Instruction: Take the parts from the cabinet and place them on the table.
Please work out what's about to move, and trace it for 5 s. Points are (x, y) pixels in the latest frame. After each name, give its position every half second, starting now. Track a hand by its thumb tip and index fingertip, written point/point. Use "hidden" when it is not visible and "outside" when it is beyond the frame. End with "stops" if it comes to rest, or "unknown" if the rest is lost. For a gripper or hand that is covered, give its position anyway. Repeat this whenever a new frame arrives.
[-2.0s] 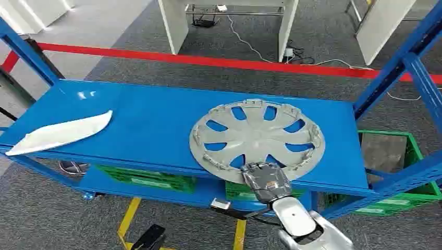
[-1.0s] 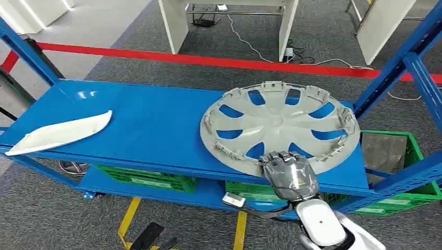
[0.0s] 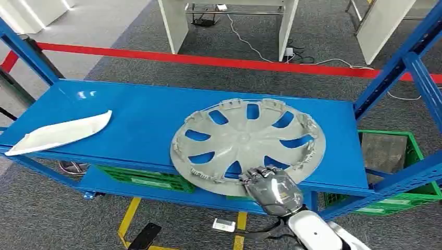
gray plastic hubcap: (248, 148) (241, 152) (234, 156) (230, 158) (230, 157) (233, 156) (232, 156) (231, 155) stops
right robot hand: (251, 177)/(241, 177) (248, 180)/(237, 181) (245, 183)/(234, 185) (243, 185)/(231, 187) (243, 185)/(231, 187) (245, 183)/(233, 185) (243, 183)/(231, 185) stops

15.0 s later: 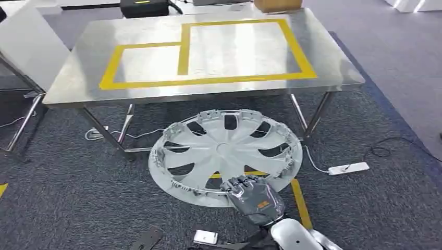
gray plastic hubcap: (226, 158) (229, 174) (246, 169) (255, 157) (252, 149) (253, 148) (255, 144) (265, 129) (270, 130) (271, 129) (272, 124)
right robot hand: (233, 185)/(221, 186) (238, 200)/(226, 202) (249, 195)/(238, 196) (256, 185)/(245, 185) (253, 177)/(242, 178) (253, 175)/(242, 177) (254, 170)/(243, 171) (262, 154)/(251, 155) (267, 154)/(256, 155) (267, 153)/(256, 154) (267, 149)/(256, 148)

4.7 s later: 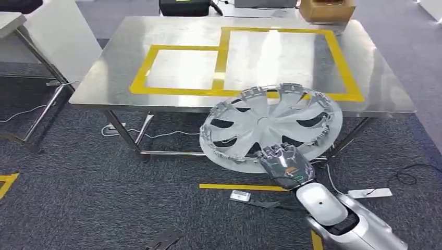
gray plastic hubcap: (271, 128) (272, 122) (270, 118) (267, 116) (282, 111) (296, 114) (308, 119) (313, 125) (314, 129) (319, 131) (319, 131)
right robot hand: (267, 153)/(256, 153) (267, 146)/(256, 145) (265, 142)/(254, 141) (262, 139)/(251, 138) (274, 135)/(263, 134) (288, 138)/(277, 136) (299, 144)/(288, 141) (303, 149)/(293, 146) (304, 153)/(293, 150) (308, 154)/(297, 151) (308, 155)/(298, 151)

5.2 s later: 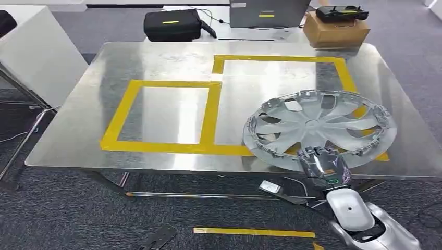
gray plastic hubcap: (320, 131) (322, 131) (322, 134) (329, 136) (341, 138) (354, 139) (363, 139) (361, 135) (359, 131) (354, 126) (347, 122)
right robot hand: (309, 155)/(298, 151) (310, 155)/(300, 152) (311, 157)/(301, 153) (318, 159)/(307, 155) (328, 161)/(317, 156) (340, 162)/(329, 157) (348, 161)/(338, 155) (347, 156)/(337, 151) (346, 152)/(336, 147) (342, 148)/(332, 143) (338, 143)/(328, 139)

